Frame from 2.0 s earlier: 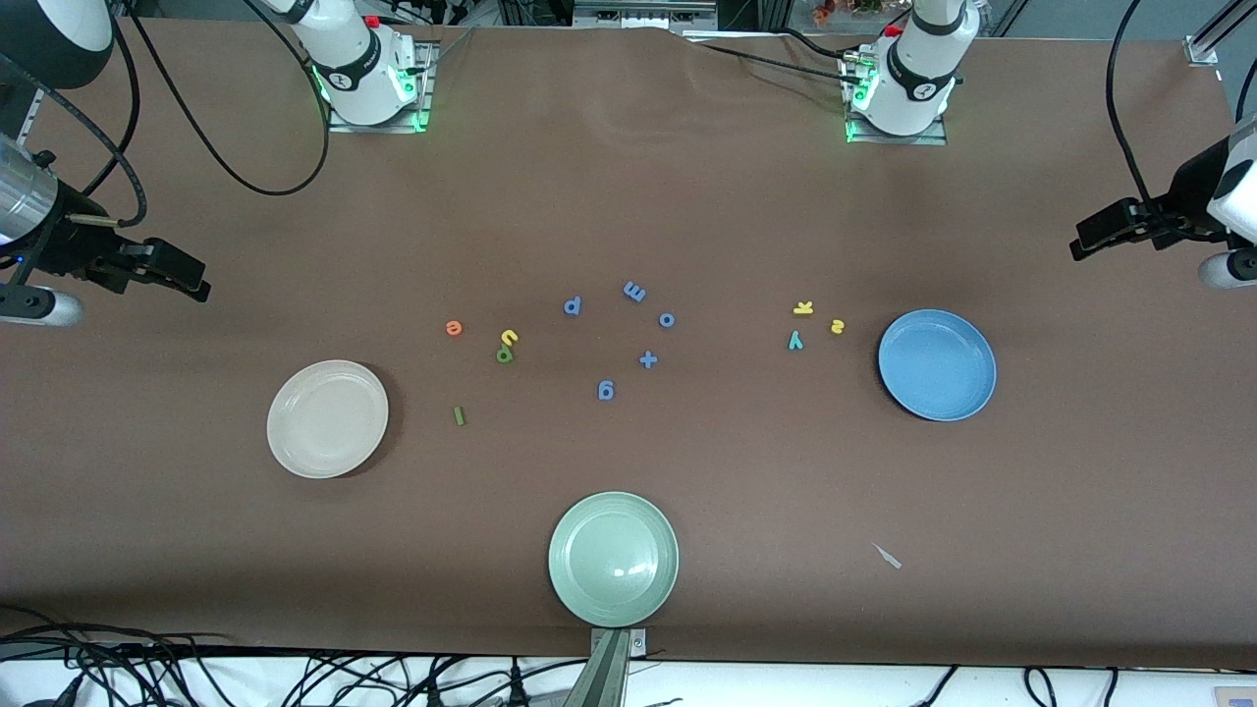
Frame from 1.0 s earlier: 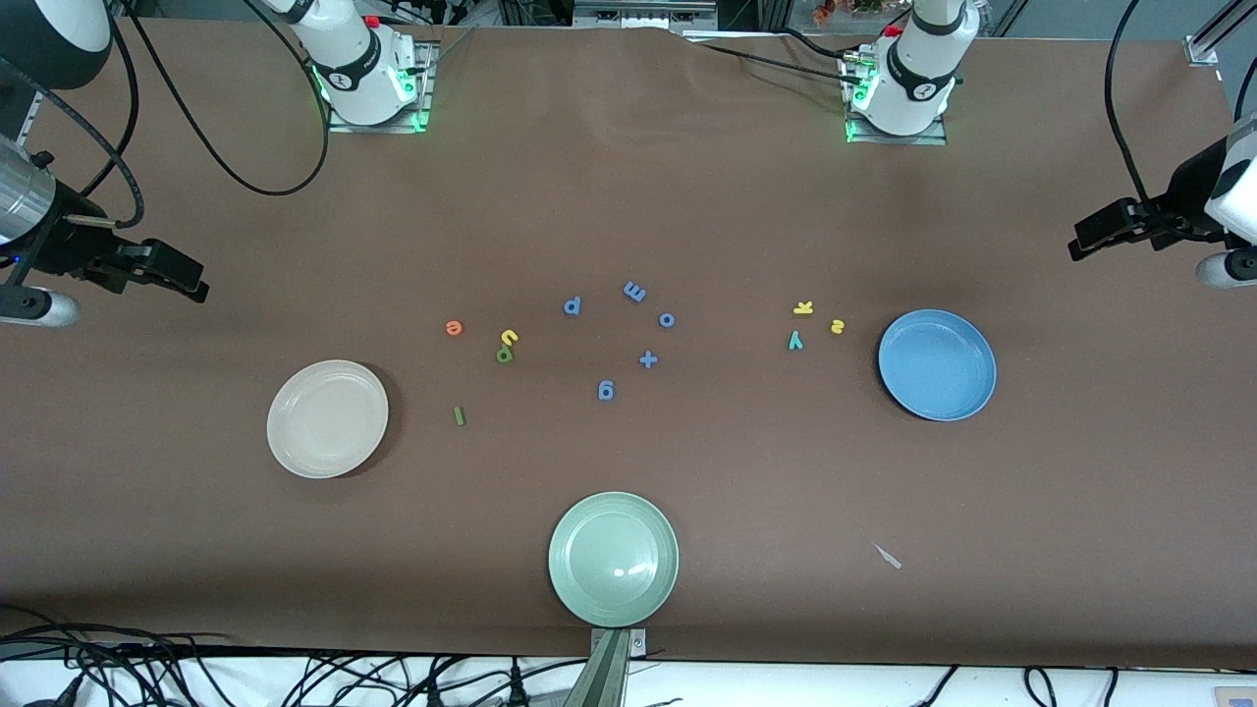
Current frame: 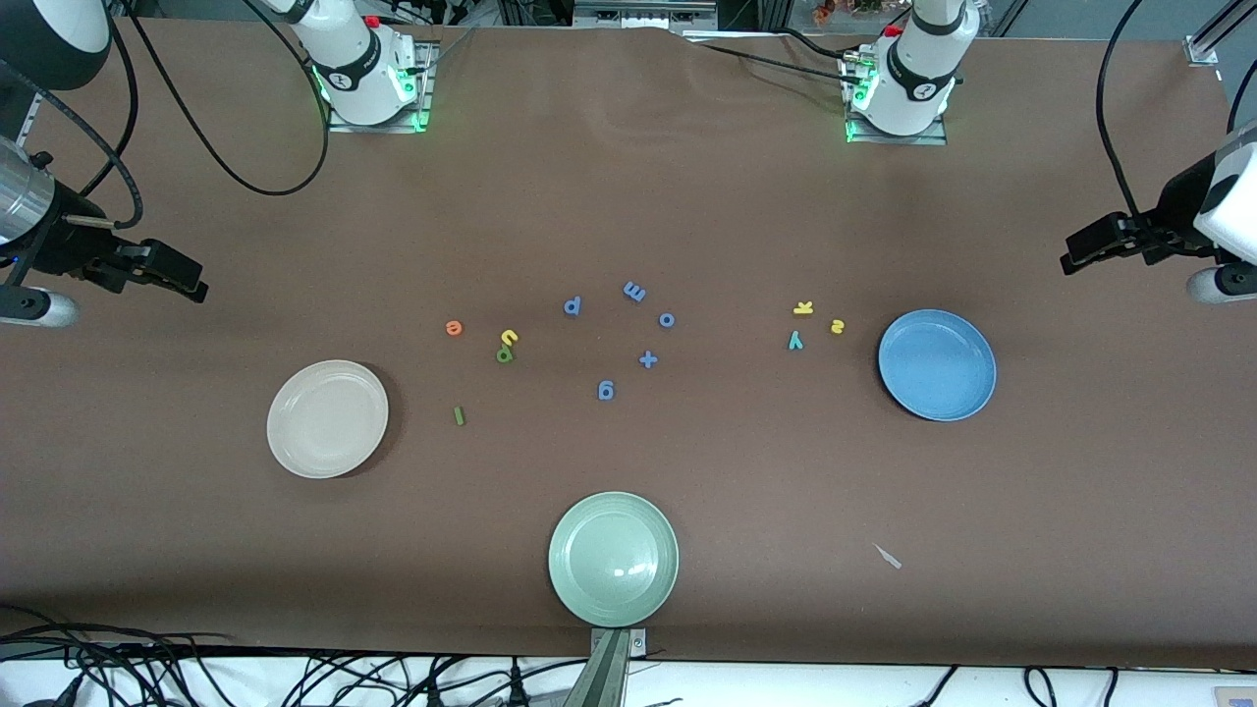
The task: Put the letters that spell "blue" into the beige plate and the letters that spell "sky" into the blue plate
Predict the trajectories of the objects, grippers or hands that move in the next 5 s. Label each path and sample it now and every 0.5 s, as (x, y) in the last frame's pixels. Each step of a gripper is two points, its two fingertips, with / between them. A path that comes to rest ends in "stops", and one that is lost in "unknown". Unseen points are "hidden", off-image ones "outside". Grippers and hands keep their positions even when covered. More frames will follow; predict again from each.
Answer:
robot's left gripper: (1066, 266)/(1141, 257) (1082, 269)/(1158, 257) (1080, 271)/(1155, 258) (1075, 271)/(1150, 259) (1073, 276)/(1147, 263) (1016, 327)/(1084, 316) (895, 321)/(955, 316) (851, 307)/(902, 311) (837, 305)/(873, 312) (832, 316)/(865, 325) (826, 319)/(856, 329)

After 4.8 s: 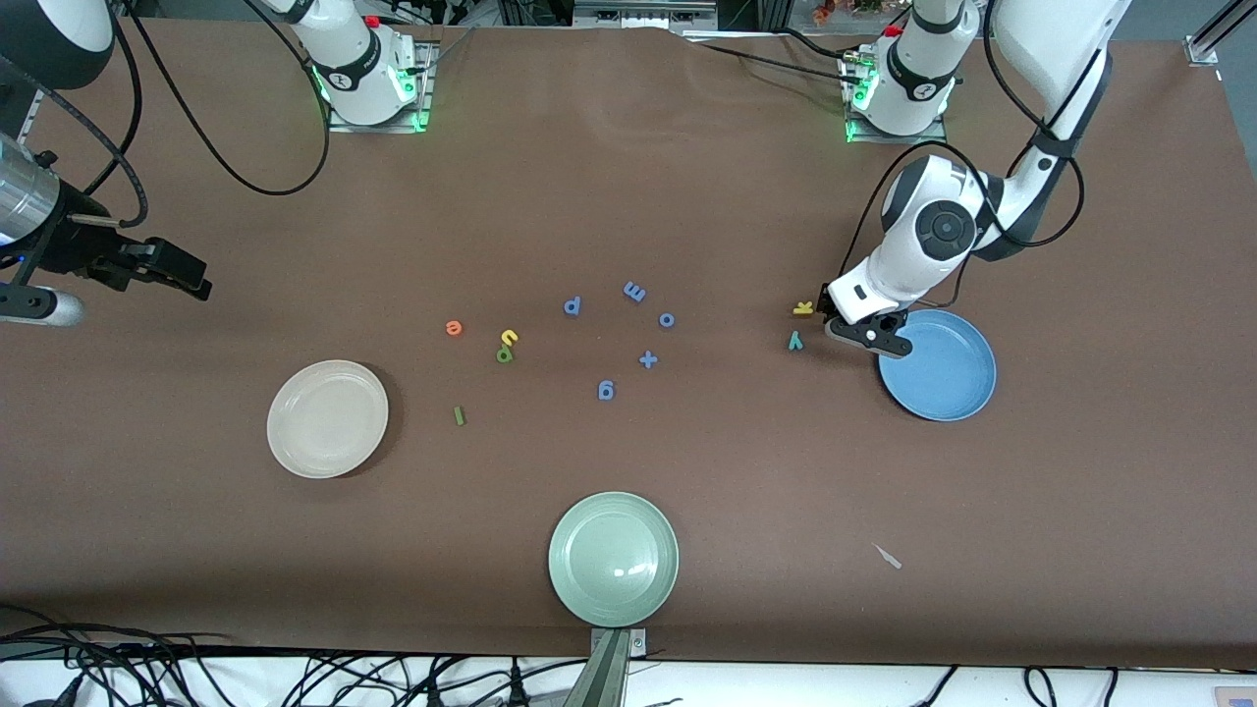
robot's left gripper: (826, 319)/(858, 329) (826, 319)/(853, 328) (824, 322)/(849, 330) (823, 323)/(845, 331) (823, 324)/(844, 331) (826, 325)/(845, 331) (830, 327)/(842, 331) (840, 335)/(852, 338) (909, 354)/(922, 356) (929, 359)/(941, 360) (930, 357)/(944, 358)
robot's right gripper: (131, 285)/(205, 293) (131, 285)/(205, 293) (131, 285)/(205, 293) (131, 285)/(205, 293) (130, 286)/(204, 295) (130, 287)/(204, 295) (133, 288)/(206, 296) (210, 292)/(282, 290) (339, 327)/(401, 325) (392, 324)/(445, 323) (408, 315)/(459, 313)

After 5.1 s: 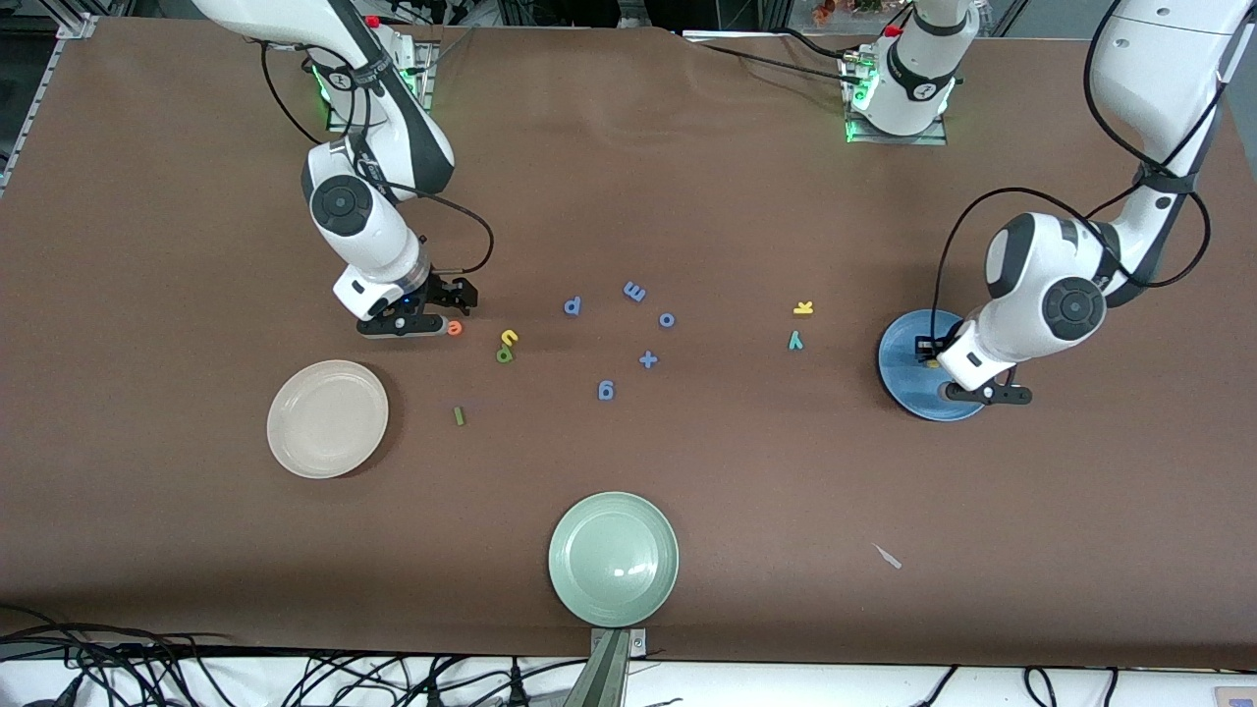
orange letter e: (454, 328) (454, 328) (454, 328) (454, 328) hidden hidden hidden hidden hidden (320, 397) (320, 397)
robot's left gripper: (920, 357)/(942, 358) (853, 352)/(904, 350) (788, 336)/(829, 335) (777, 340)/(813, 340) (783, 342)/(808, 341) (784, 343)/(807, 342) (788, 343)/(801, 343) (806, 355)/(820, 354) (893, 375)/(908, 373) (914, 363)/(929, 362) (884, 356)/(926, 354)
robot's right gripper: (415, 314)/(465, 312) (425, 325)/(473, 323) (429, 327)/(473, 325) (437, 328)/(467, 327) (443, 331)/(458, 330) (356, 358)/(373, 355) (296, 389)/(321, 385) (321, 399)/(360, 392) (393, 395)/(432, 389) (431, 412)/(468, 406) (434, 415)/(468, 409)

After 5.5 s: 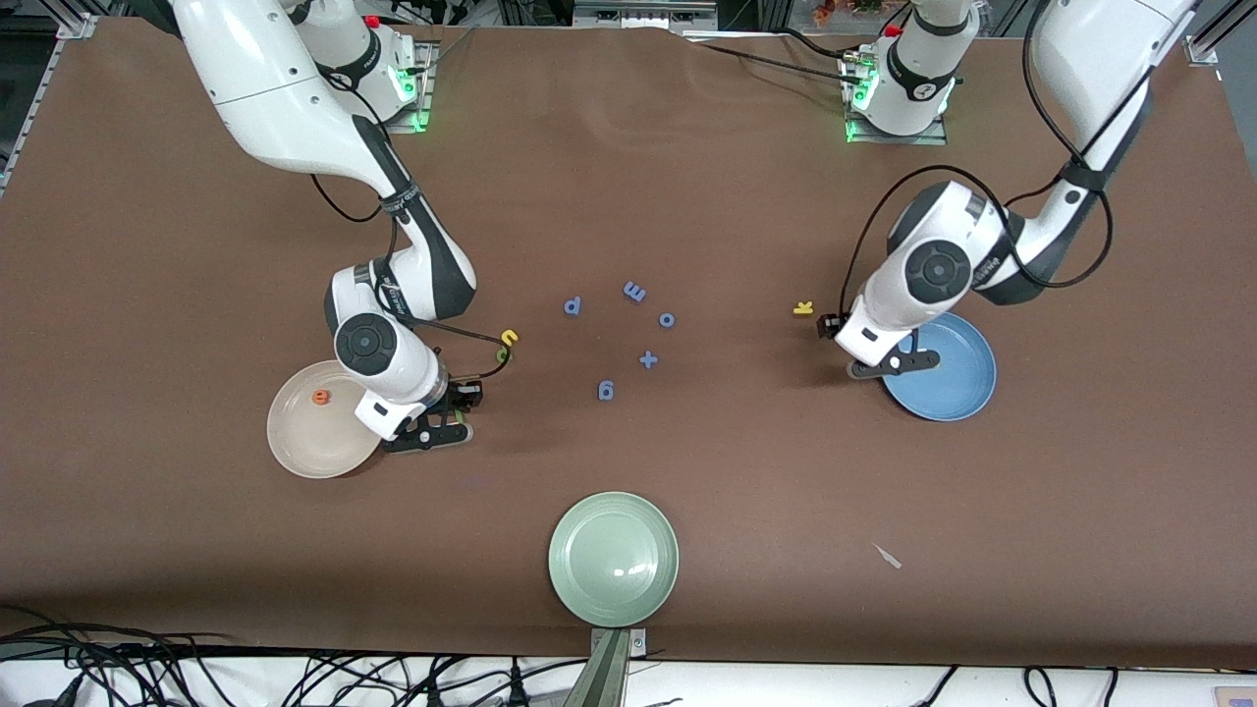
green letter l: (458, 414) (458, 414) (435, 422) hidden (365, 412) stops
yellow letter k: (803, 308) hidden hidden hidden hidden hidden hidden hidden hidden hidden (941, 334)
robot's left gripper: (830, 333)/(872, 327) (799, 311)/(836, 304) (788, 308)/(820, 293) (786, 314)/(814, 303) (787, 314)/(813, 307) (787, 313)/(811, 308) (790, 314)/(809, 309) (819, 326)/(840, 320) (905, 342)/(926, 337) (946, 340)/(968, 335) (929, 328)/(959, 322)
robot's right gripper: (443, 412)/(466, 408) (450, 412)/(456, 411) (432, 417)/(437, 416) (351, 409)/(357, 408) (346, 401)/(372, 395) (418, 382)/(447, 381) (482, 351)/(514, 356) (489, 347)/(520, 352) (490, 347)/(519, 352) (489, 352)/(515, 356) (491, 354)/(509, 357)

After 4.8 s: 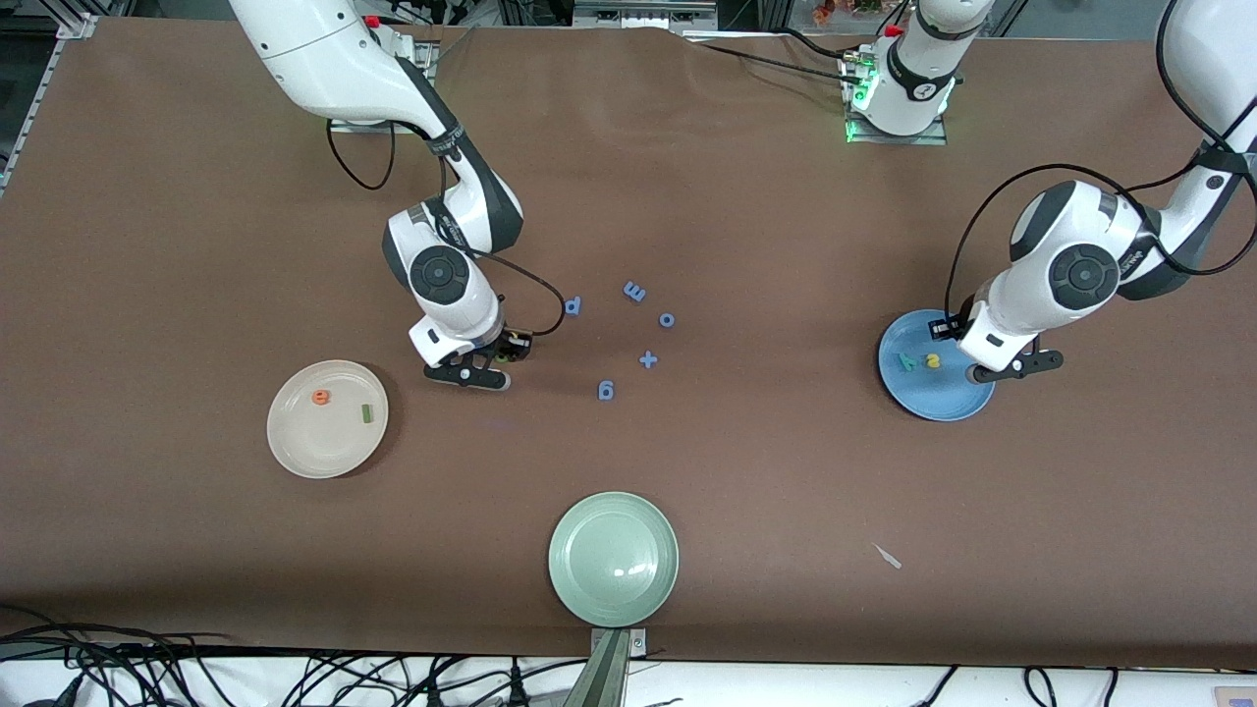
green letter b: (505, 353) (505, 353) hidden hidden (355, 393) hidden (355, 393) stops
robot's left gripper: (939, 334)/(962, 329) (929, 335)/(970, 326) (1002, 382)/(1058, 362) (1128, 382)/(1193, 351) (1112, 382)/(1174, 352) (1096, 341)/(1170, 311) (1085, 306)/(1161, 280) (1085, 223)/(1164, 205) (1079, 222)/(1152, 209) (1072, 224)/(1145, 213) (1064, 227)/(1137, 216)
robot's right gripper: (488, 353)/(512, 357) (488, 358)/(503, 360) (391, 376)/(408, 375) (328, 385)/(348, 381) (346, 379)/(381, 375) (441, 350)/(476, 354) (488, 330)/(520, 340) (495, 323)/(527, 334) (496, 330)/(527, 340) (501, 334)/(523, 341) (492, 341)/(507, 345)

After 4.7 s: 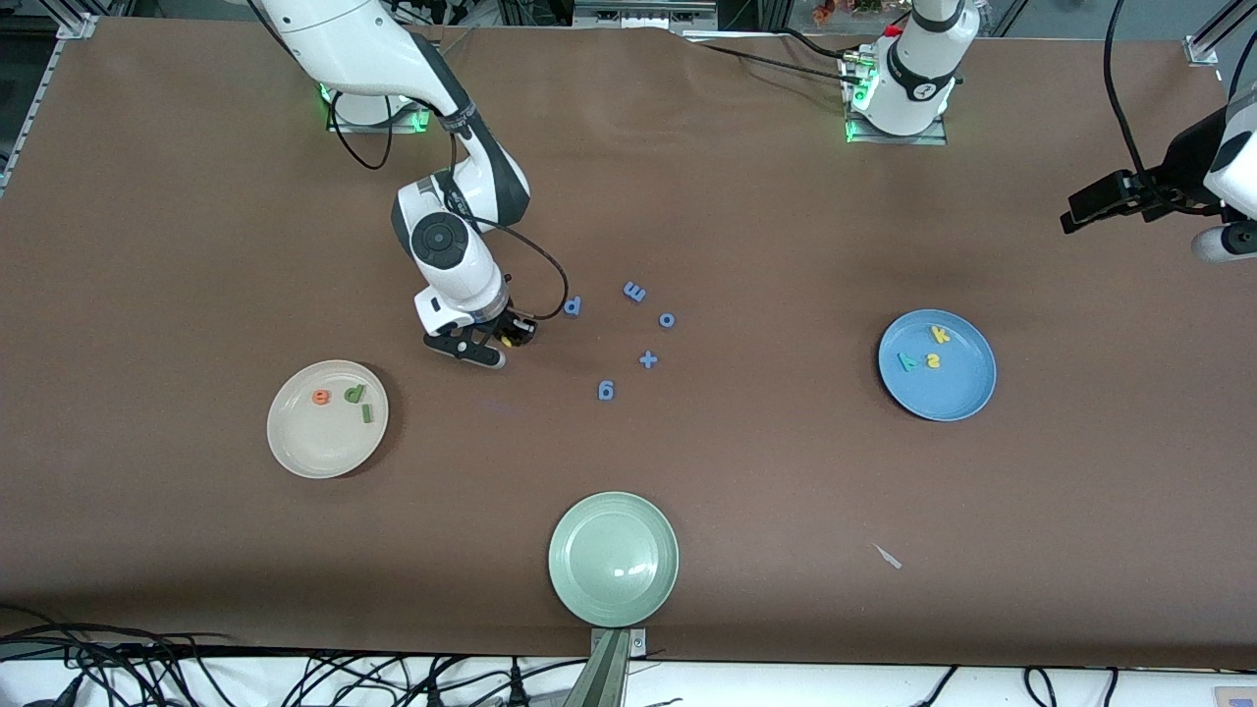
yellow letter u: (509, 338) (476, 348) (361, 383) (310, 406) stops
robot's right gripper: (501, 337)/(518, 342) (469, 346)/(485, 350) (340, 384)/(358, 383) (303, 406)/(333, 402) (303, 408)/(340, 405) (260, 372)/(320, 367) (163, 316)/(243, 313) (145, 305)/(223, 301) (135, 280)/(209, 277) (131, 257)/(208, 254) (118, 259)/(194, 257)

